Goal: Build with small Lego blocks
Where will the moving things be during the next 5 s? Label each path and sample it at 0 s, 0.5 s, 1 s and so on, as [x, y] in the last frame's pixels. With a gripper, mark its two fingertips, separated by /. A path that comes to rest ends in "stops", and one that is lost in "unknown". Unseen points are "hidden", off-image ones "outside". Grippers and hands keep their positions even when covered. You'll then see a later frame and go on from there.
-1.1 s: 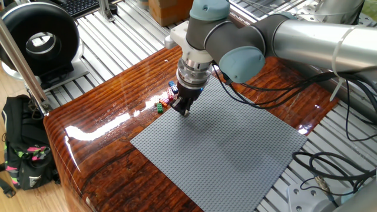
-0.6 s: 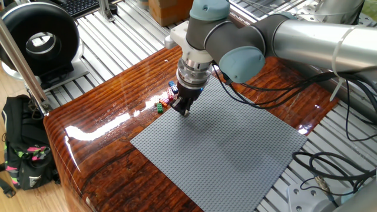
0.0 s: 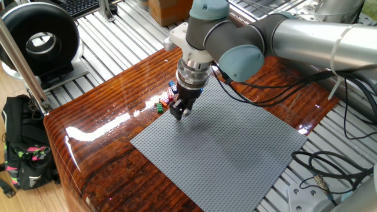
gripper: [177, 119]/[189, 108] [182, 116]/[189, 110] [184, 111]/[184, 111] [180, 110]/[181, 109] [182, 111]/[182, 110] [182, 111]/[183, 111] [182, 111]/[182, 111] [182, 110]/[185, 108] [180, 108]/[185, 103] [175, 103]/[180, 99] [171, 95]/[177, 91]

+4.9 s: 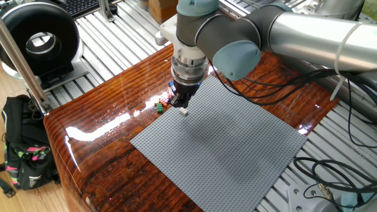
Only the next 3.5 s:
gripper: [173, 99]/[178, 95] [169, 93]/[175, 89] [169, 92]/[173, 89] [172, 88]/[173, 88] [171, 85]/[171, 84] [169, 81]/[170, 81] [168, 83]/[168, 82] [166, 84]/[166, 84]

